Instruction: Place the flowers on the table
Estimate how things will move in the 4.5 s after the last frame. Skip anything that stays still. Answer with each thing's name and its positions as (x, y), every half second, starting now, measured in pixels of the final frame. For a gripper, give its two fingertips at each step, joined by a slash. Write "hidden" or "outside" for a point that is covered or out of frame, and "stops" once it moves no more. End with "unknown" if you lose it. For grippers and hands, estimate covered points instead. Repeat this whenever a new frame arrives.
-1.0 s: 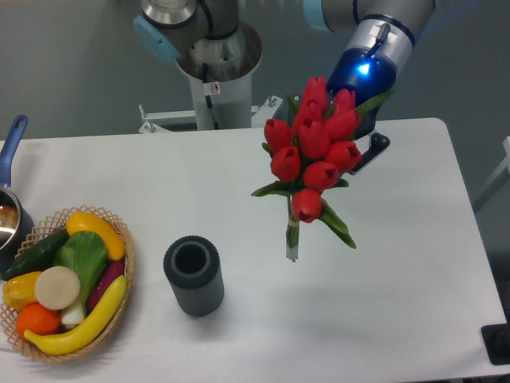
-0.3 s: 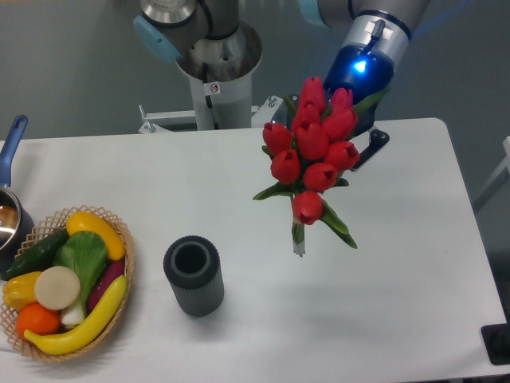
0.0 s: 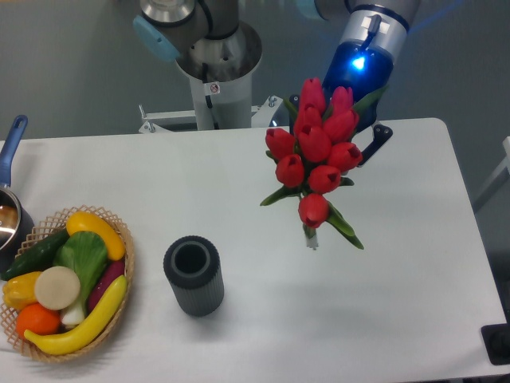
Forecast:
red tulip bouquet: (315, 161) (304, 185) (292, 225) (315, 228) (325, 235) (322, 244) (303, 239) stops
gripper: (329, 190)/(299, 179) (327, 202)/(298, 194) (319, 226)/(294, 221) (343, 217)/(322, 212) (350, 228)/(331, 221) (345, 241)/(327, 234) (343, 244)/(317, 232) (352, 239)/(313, 223) (355, 219)/(312, 196) (395, 162)/(354, 130)

